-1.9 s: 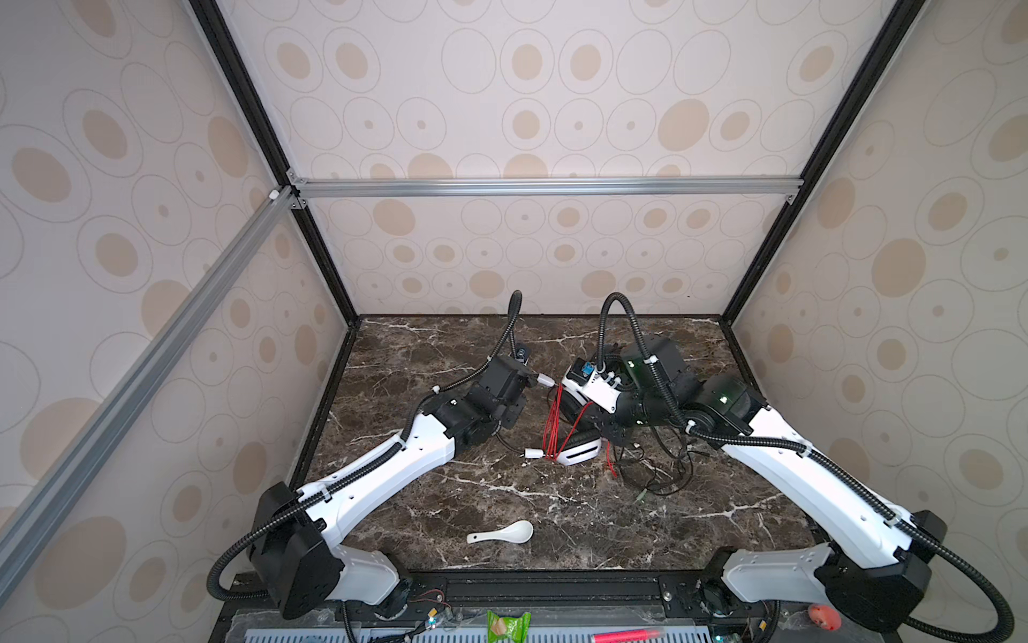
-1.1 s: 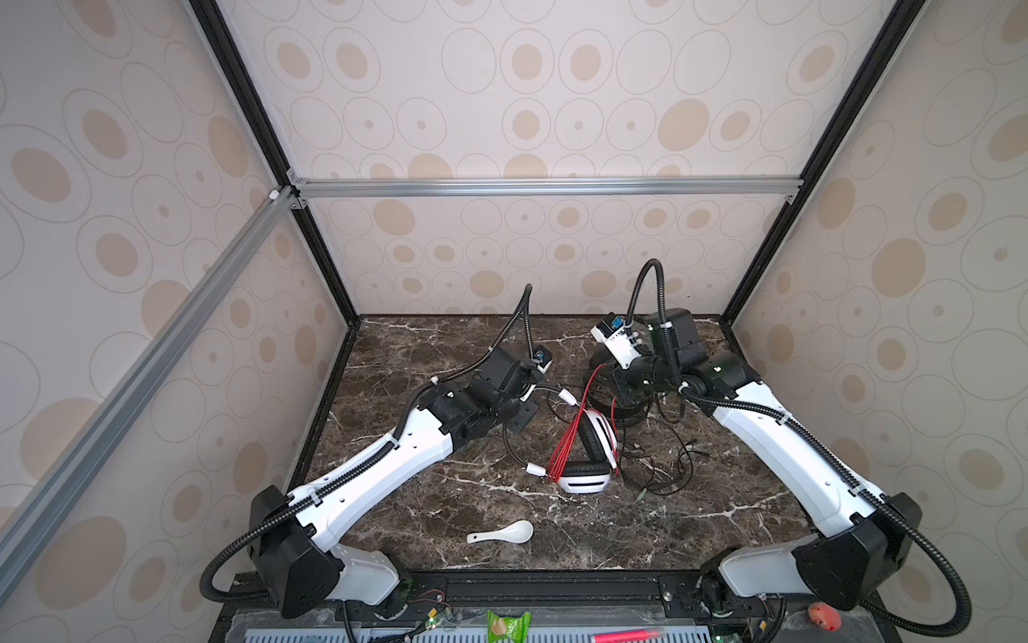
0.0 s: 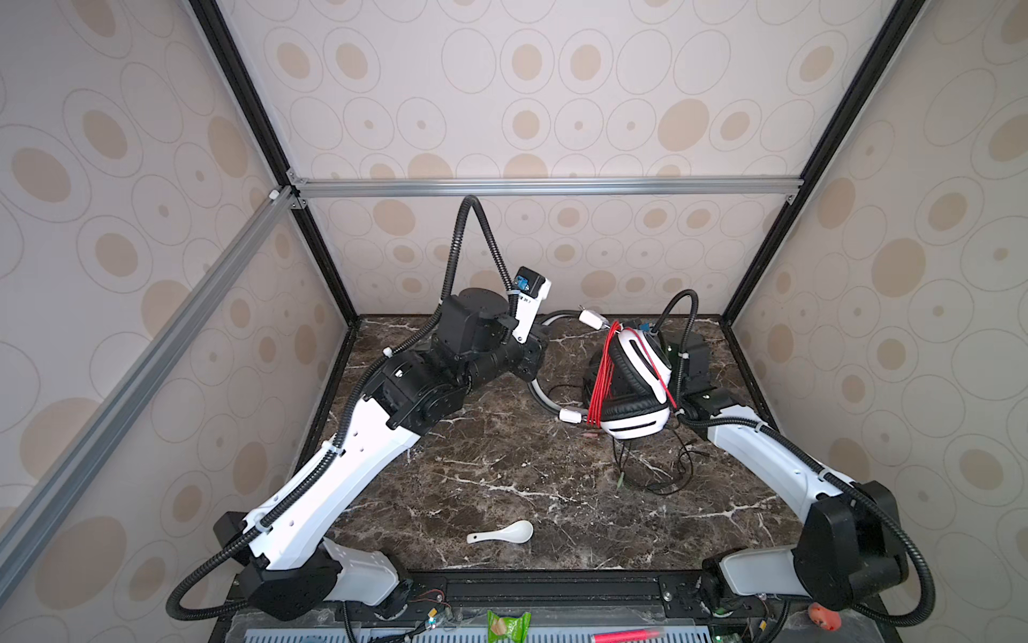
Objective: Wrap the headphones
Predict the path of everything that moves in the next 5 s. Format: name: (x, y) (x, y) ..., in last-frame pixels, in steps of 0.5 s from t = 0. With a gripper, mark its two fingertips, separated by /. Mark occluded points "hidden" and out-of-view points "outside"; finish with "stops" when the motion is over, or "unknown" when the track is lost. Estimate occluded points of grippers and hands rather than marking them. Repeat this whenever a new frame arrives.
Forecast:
white headphones with red cable: (615, 376) (609, 356) (614, 328) (617, 328) (624, 319) (632, 310) (630, 300) (619, 283) (597, 262) (569, 264) (555, 325)
left gripper: (532, 370)/(537, 357) (523, 357)/(527, 344) (525, 333)/(530, 320) (526, 331)/(531, 318) (532, 323)/(535, 310) (539, 315)/(543, 302) (541, 309)/(544, 296) (535, 298)/(539, 287) (520, 284)/(523, 273) (506, 285)/(510, 273) (507, 334)/(513, 326)
right gripper: (628, 412)/(631, 416) (594, 407)/(596, 412) (573, 401)/(575, 407) (574, 413)/(576, 419) (581, 422)/(583, 427) (579, 419)/(581, 424) (576, 417)/(578, 422) (578, 417)/(581, 422) (586, 426)/(590, 430) (597, 435)/(602, 438) (597, 410)/(602, 415)

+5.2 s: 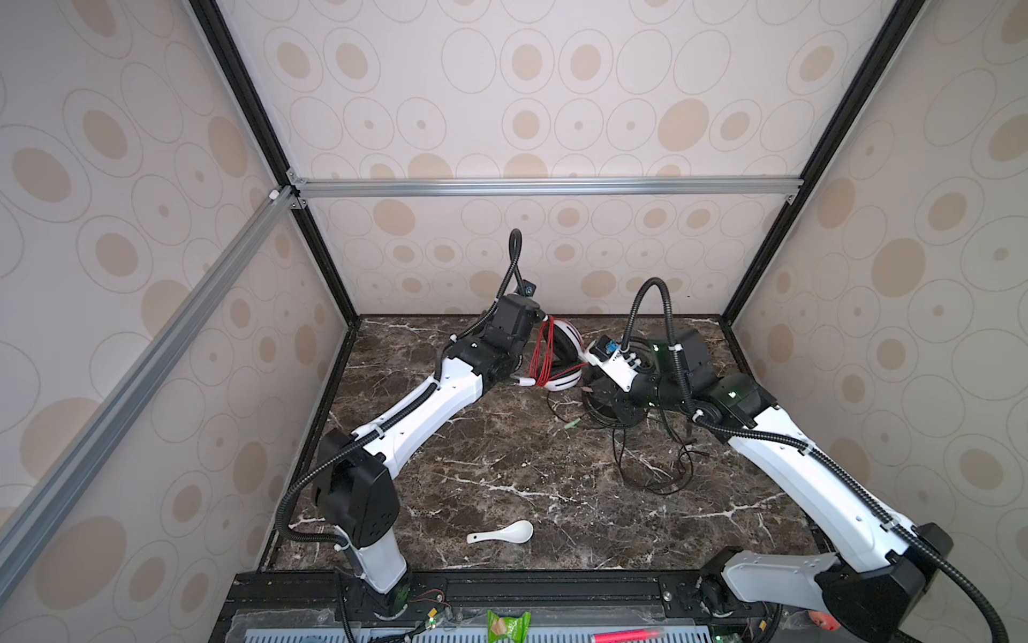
white headphones with red cable: (551, 352) (543, 389) (543, 410) (543, 411) (540, 416) (538, 418) (537, 418) (540, 413) (533, 424) (539, 423) (559, 402)
left gripper: (508, 357)/(514, 350) (493, 388)/(499, 380) (488, 407)/(495, 399) (484, 409)/(490, 401) (479, 415)/(485, 407) (475, 418)/(481, 409) (473, 419)/(479, 410) (475, 415)/(482, 406) (473, 420)/(479, 412) (476, 416)/(483, 407) (482, 393)/(488, 382)
right gripper: (596, 399)/(601, 403) (588, 367)/(593, 371) (576, 355)/(581, 358) (570, 351)/(574, 354) (564, 355)/(569, 358) (560, 354)/(565, 357) (553, 353)/(557, 357) (552, 345)/(557, 348) (551, 362)/(556, 365) (567, 366)/(572, 371) (590, 364)/(595, 369)

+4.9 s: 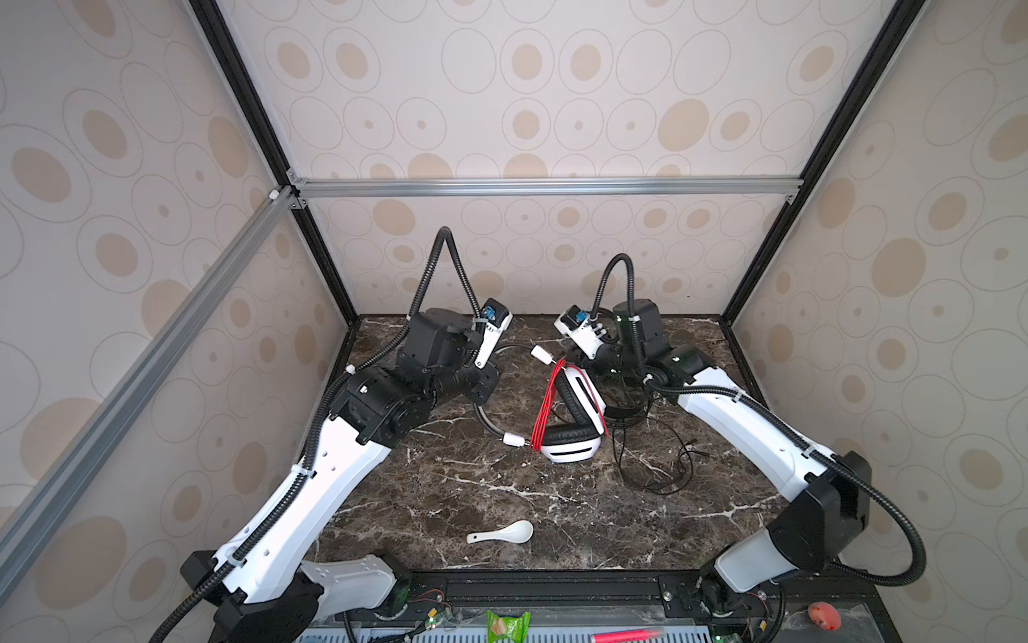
white headphones with red cable: (556, 407) (573, 383) (588, 366) (595, 350) (596, 343) (595, 335) (585, 318) (572, 295) (573, 309) (567, 330) (564, 345)
left gripper: (479, 397)/(485, 387) (493, 374)/(500, 362) (504, 358)/(509, 345) (509, 348)/(512, 335) (508, 343)/(511, 330) (506, 340)/(509, 327) (499, 335)/(502, 322) (501, 325)/(504, 313) (508, 329)/(513, 319) (508, 348)/(513, 340) (508, 362)/(513, 354)
right gripper: (585, 365)/(589, 370) (611, 361)/(615, 366) (618, 363)/(621, 367) (618, 365)/(622, 369) (619, 367)/(623, 372) (619, 369)/(622, 374) (605, 369)/(608, 375) (587, 374)/(590, 380) (586, 382)/(589, 388) (582, 375)/(587, 380) (576, 367)/(581, 372)

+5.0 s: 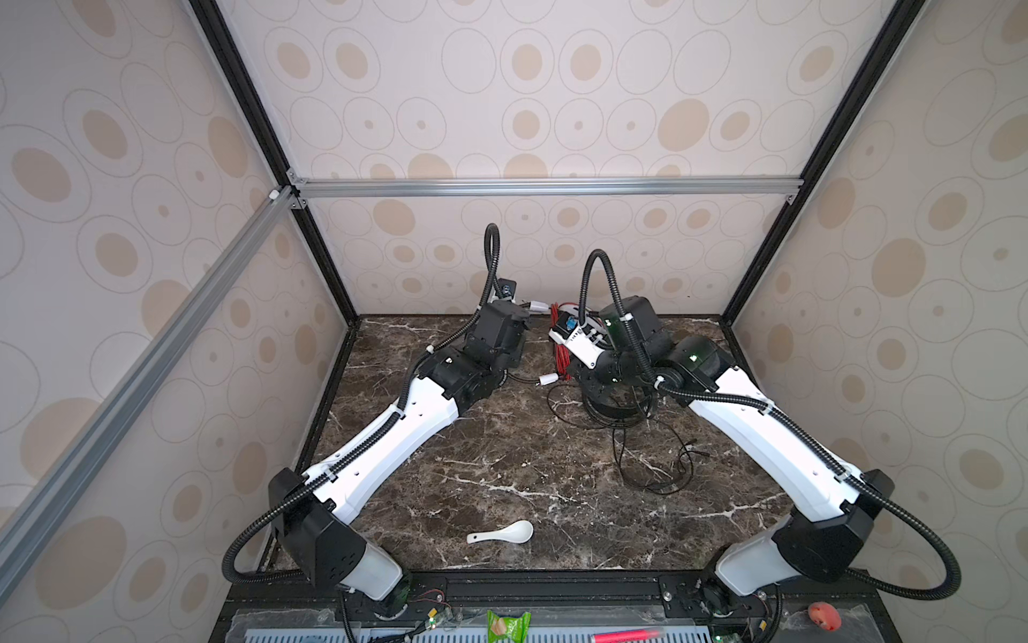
white headphones with red cable: (564, 344) (569, 353) (575, 363) (578, 366) (577, 368) (577, 368) (578, 370) (580, 371) stops
left gripper: (508, 362)/(512, 354) (513, 369)/(518, 360) (518, 375)/(525, 365) (520, 379)/(525, 369) (517, 381)/(522, 371) (516, 382)/(520, 373) (517, 384)/(521, 375) stops
right gripper: (577, 367)/(581, 371) (571, 376)/(576, 380) (568, 384)/(573, 388) (572, 384)/(576, 389) (567, 386)/(574, 391) (561, 383)/(567, 388) (559, 382)/(569, 389) (556, 380)/(572, 392) (554, 372)/(572, 391) (554, 370)/(572, 389) (559, 364)/(576, 386)

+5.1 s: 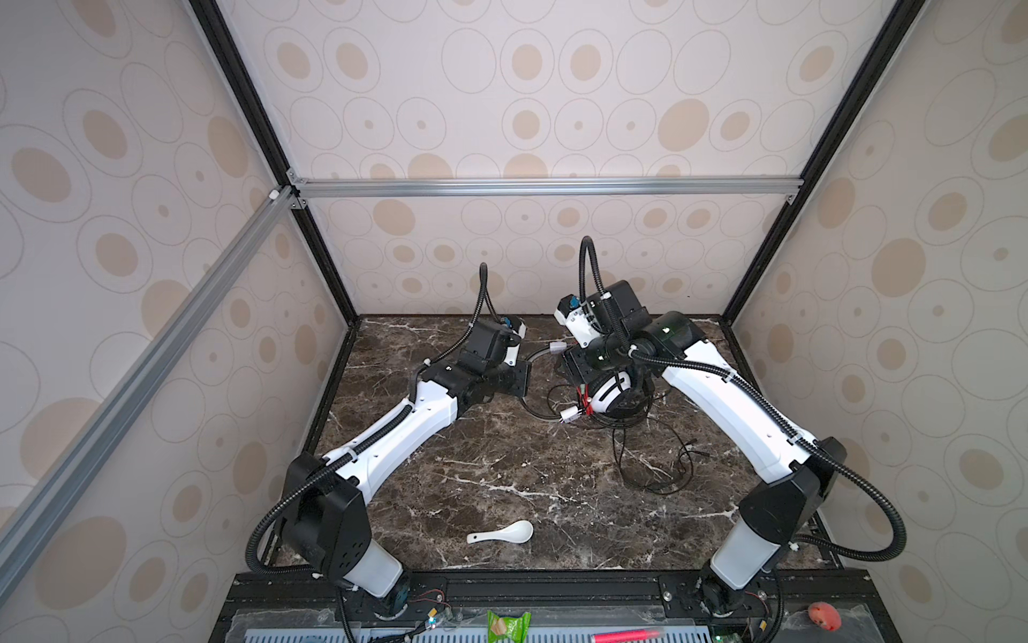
white headphones with red cable: (586, 376) (577, 384) (556, 392) (520, 388) (496, 375) (486, 366) stops
left gripper: (520, 392)/(525, 383) (513, 397)/(518, 387) (494, 400)/(499, 390) (467, 399)/(471, 391) (449, 388)/(452, 381) (444, 378)/(447, 370) (446, 378)/(449, 362) (463, 365)/(466, 344) (526, 392)/(531, 371) (589, 419)/(596, 398) (607, 425)/(617, 408)
right gripper: (561, 363)/(577, 386) (552, 369)/(568, 392) (548, 365)/(564, 388) (556, 356)/(572, 379) (568, 350)/(582, 372) (577, 349)/(592, 371) (582, 351)/(597, 374) (599, 370)/(613, 391) (614, 385)/(623, 406) (628, 400)/(633, 422) (631, 405)/(636, 427)

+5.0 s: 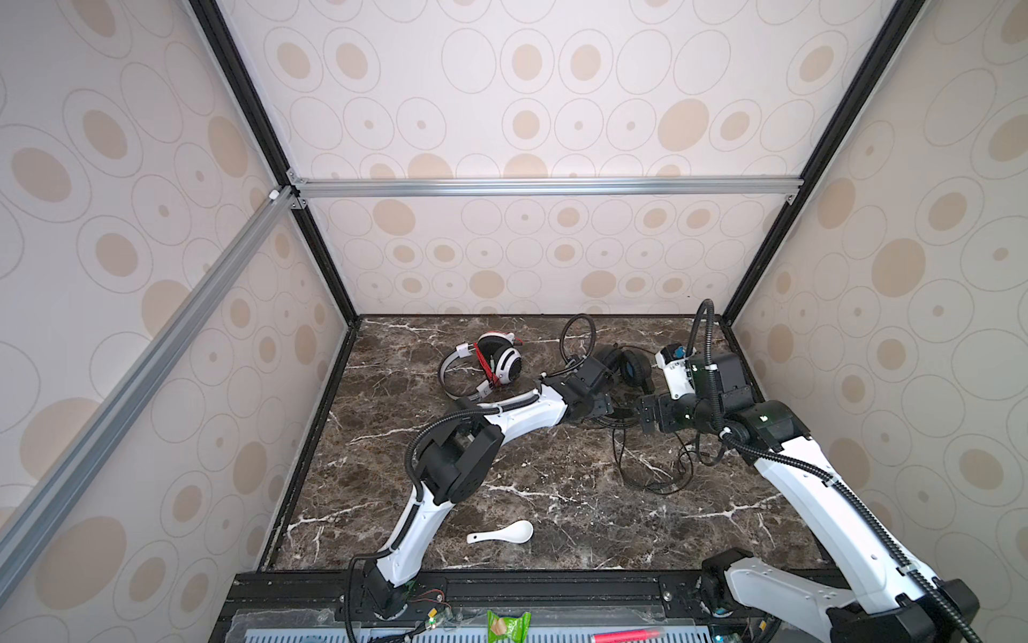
black headphones with black cable: (617, 387) (617, 387) (615, 395) (604, 419) (596, 426) (596, 426) (596, 426) (597, 425) (600, 424) (601, 415) (598, 383)
left gripper: (607, 424)/(617, 408) (603, 422)/(610, 415) (586, 416)/(591, 411) (561, 421)/(567, 418) (551, 424)/(570, 420) (564, 445)/(586, 435) (562, 453)/(583, 444) (557, 450)/(573, 445) (558, 444)/(566, 441) (558, 432)/(566, 429) (554, 397)/(562, 394)

